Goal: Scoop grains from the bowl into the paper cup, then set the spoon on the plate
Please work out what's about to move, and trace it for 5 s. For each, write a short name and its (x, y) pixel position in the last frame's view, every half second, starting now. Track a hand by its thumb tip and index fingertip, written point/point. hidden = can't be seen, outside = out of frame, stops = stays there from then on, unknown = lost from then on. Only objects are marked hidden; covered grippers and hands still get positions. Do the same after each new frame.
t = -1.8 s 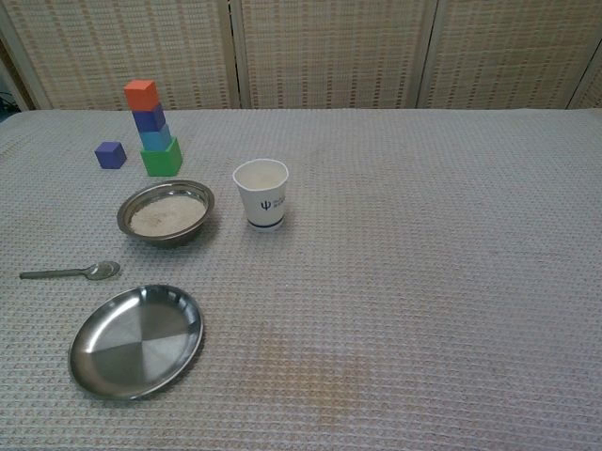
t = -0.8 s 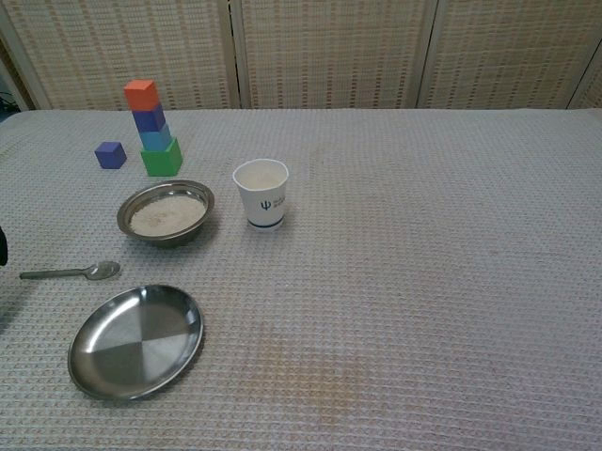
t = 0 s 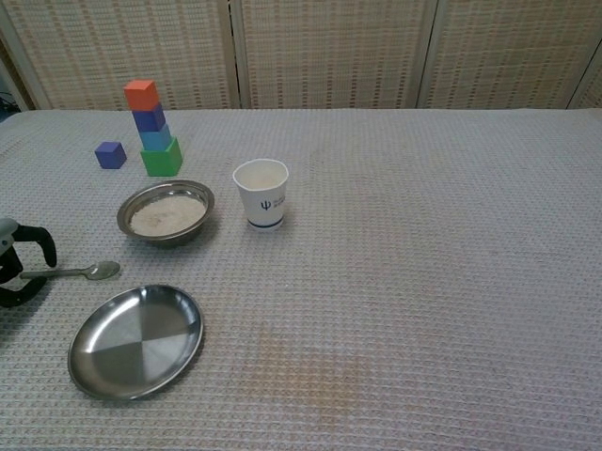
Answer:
metal spoon: (73, 272) (73, 272) (73, 272) (73, 274) (72, 275) (72, 275) (59, 260) (40, 223) (59, 185) (92, 177) (116, 182)
five-fingered robot hand: (44, 278)/(53, 266) (43, 280)/(50, 270) (43, 279)/(46, 271) (43, 279)/(46, 272) (43, 280)/(46, 274) (43, 280)/(45, 274) (28, 265)/(29, 257) (8, 223)/(9, 213) (22, 177)/(25, 168) (60, 165)/(66, 156) (94, 170)/(101, 162)

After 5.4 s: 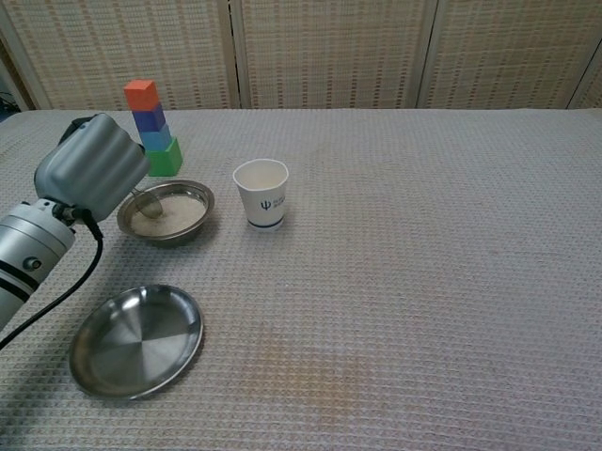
metal spoon: (127, 186) (135, 199) (131, 200) (126, 210) (124, 209) (123, 203) (125, 194) (130, 172) (154, 146) (198, 142) (223, 156)
five-fingered robot hand: (109, 176)/(117, 167) (119, 190)/(127, 182) (111, 191)/(119, 181) (99, 203)/(103, 195) (97, 201)/(100, 195) (96, 191)/(99, 186) (96, 180)/(99, 175) (97, 160)/(100, 156) (118, 135)/(122, 132) (163, 130)/(167, 127) (192, 143)/(195, 139)

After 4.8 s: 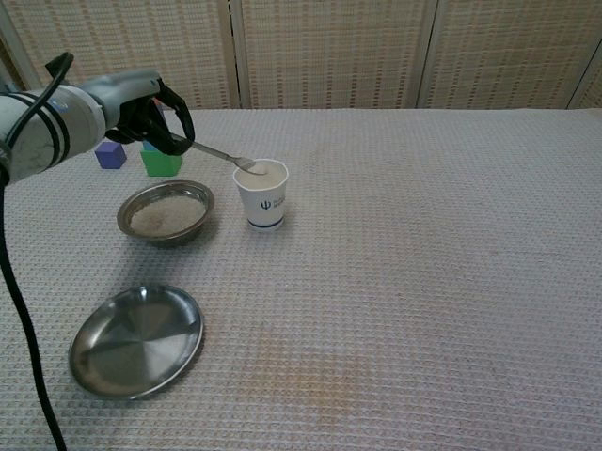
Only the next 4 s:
metal spoon: (222, 155) (225, 158) (229, 149) (230, 145) (233, 135) (196, 99) (158, 258) (137, 307) (122, 319)
five-fingered robot hand: (188, 143)/(192, 139) (197, 144)/(200, 138) (203, 132)/(207, 125) (209, 130)/(214, 122) (208, 120)/(214, 111) (155, 84)/(160, 74) (114, 241)/(122, 234) (97, 290)/(104, 284) (83, 309)/(90, 302)

